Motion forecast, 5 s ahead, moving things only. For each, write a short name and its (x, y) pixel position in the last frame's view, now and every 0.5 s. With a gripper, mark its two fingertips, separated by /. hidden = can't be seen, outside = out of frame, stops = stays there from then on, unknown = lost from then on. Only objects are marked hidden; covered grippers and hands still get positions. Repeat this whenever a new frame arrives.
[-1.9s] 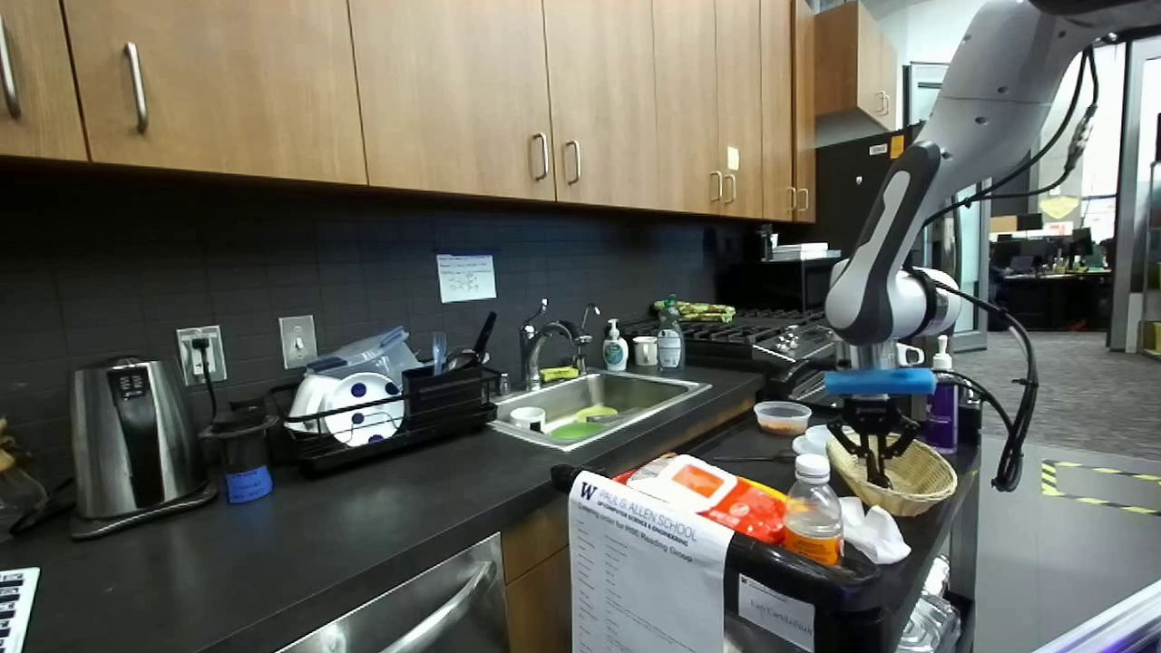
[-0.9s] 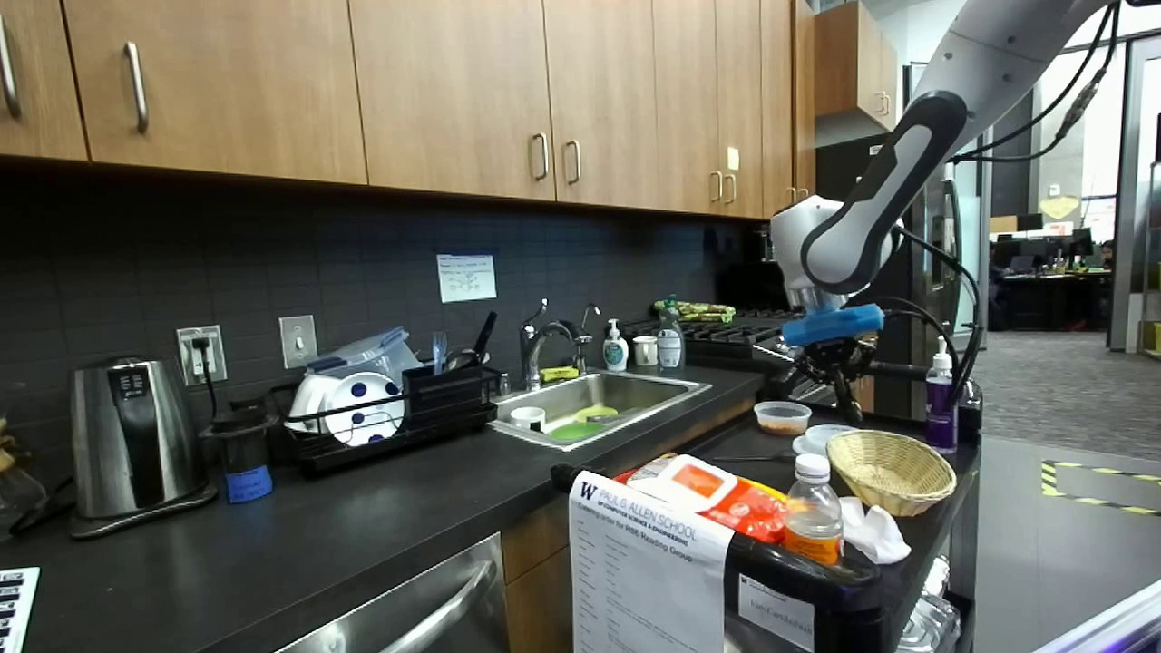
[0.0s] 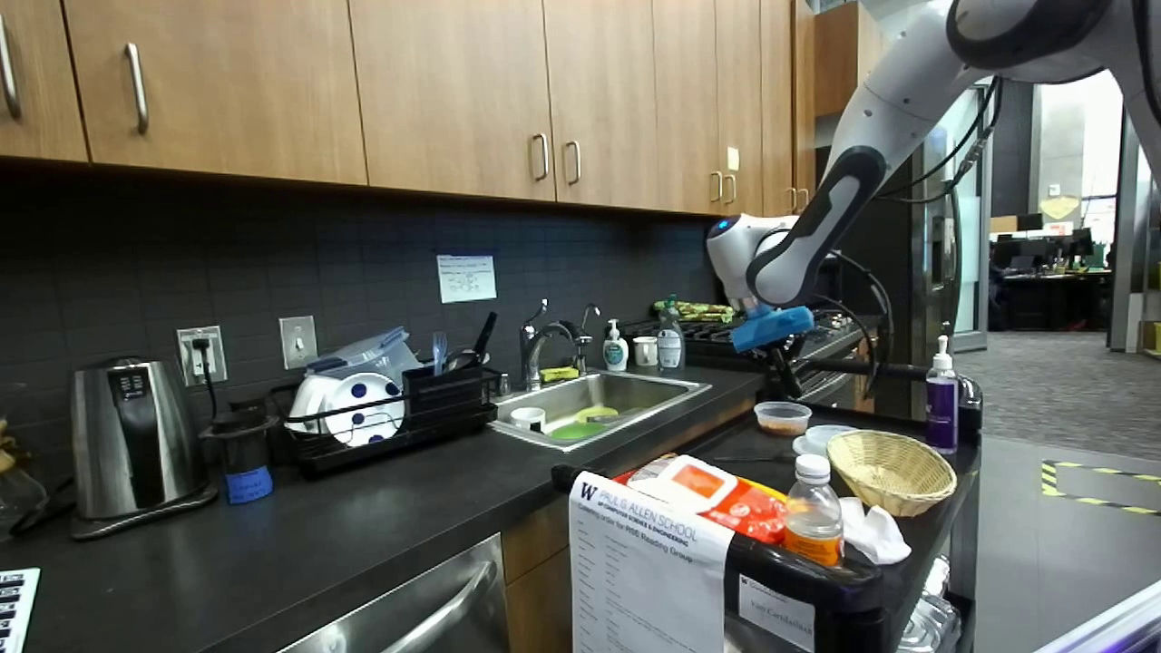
black plastic spoon: (791, 385) (785, 384) (778, 383) (774, 387) (771, 399) stops
gripper: (788, 373)/(783, 375) (776, 360)/(771, 362) (774, 364)/(769, 365) (775, 376)/(770, 378) (783, 372)/(759, 382) (778, 368)/(744, 381) (770, 370)/(735, 380) (774, 372)/(738, 380) (782, 371)/(744, 380) stops

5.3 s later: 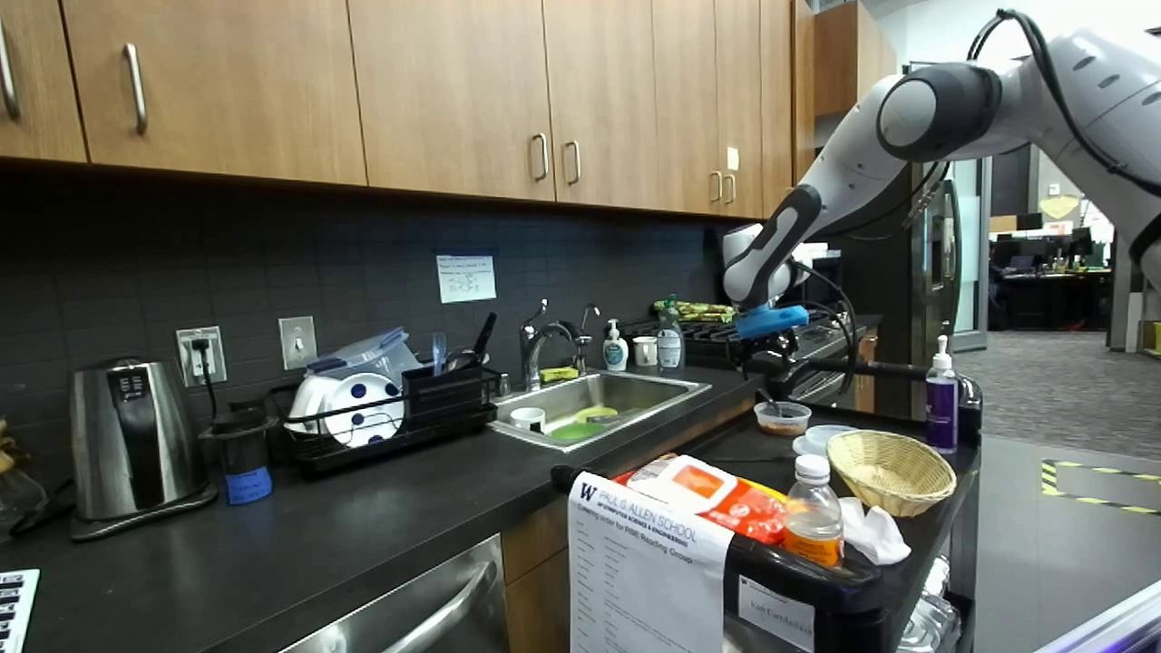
gripper: (786, 370)/(748, 378) (784, 378)/(747, 387) (785, 387)/(749, 395) (779, 394)/(752, 400) (769, 398)/(762, 399) (770, 396)/(763, 397) (763, 390)/(756, 392) (759, 390)/(753, 391) (758, 397)/(752, 398) stops

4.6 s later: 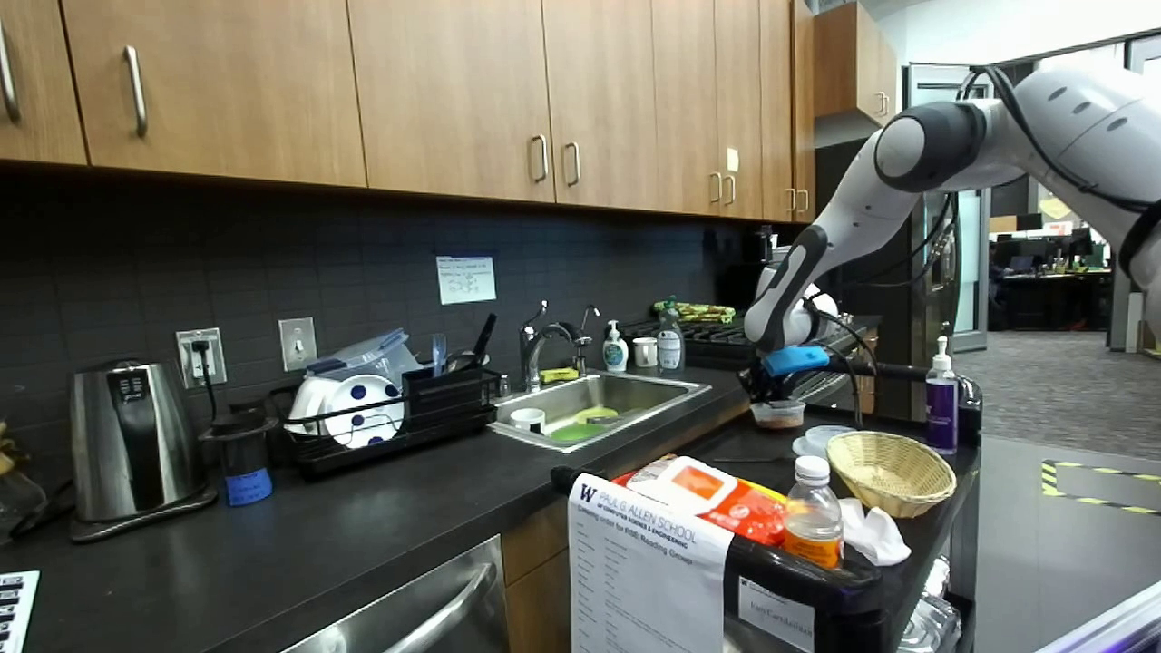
black plastic spoon: (758, 399) (758, 394) (750, 389) (745, 383) (742, 376) (742, 376) (742, 377) (742, 377) (745, 380) (750, 381) (756, 381)
gripper: (761, 402)/(755, 403) (763, 398)/(757, 400) (753, 393)/(747, 394) (748, 385)/(742, 386) (747, 375)/(741, 377) (742, 368)/(736, 369) (739, 375)/(733, 376) (743, 380)/(737, 380) (744, 384)/(738, 383) (745, 383)/(739, 382) (755, 379)/(749, 379)

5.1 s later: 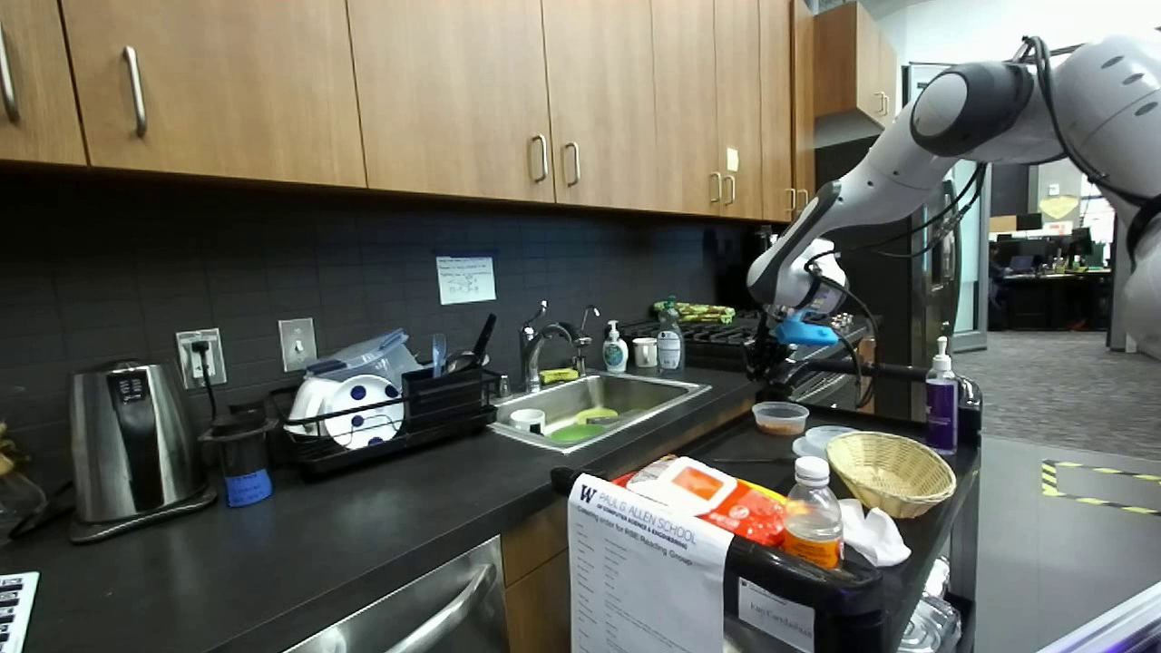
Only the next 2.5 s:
gripper: (756, 379)/(751, 379) (754, 382)/(748, 383) (760, 382)/(746, 384) (767, 376)/(738, 381) (763, 359)/(731, 366) (776, 345)/(743, 354)

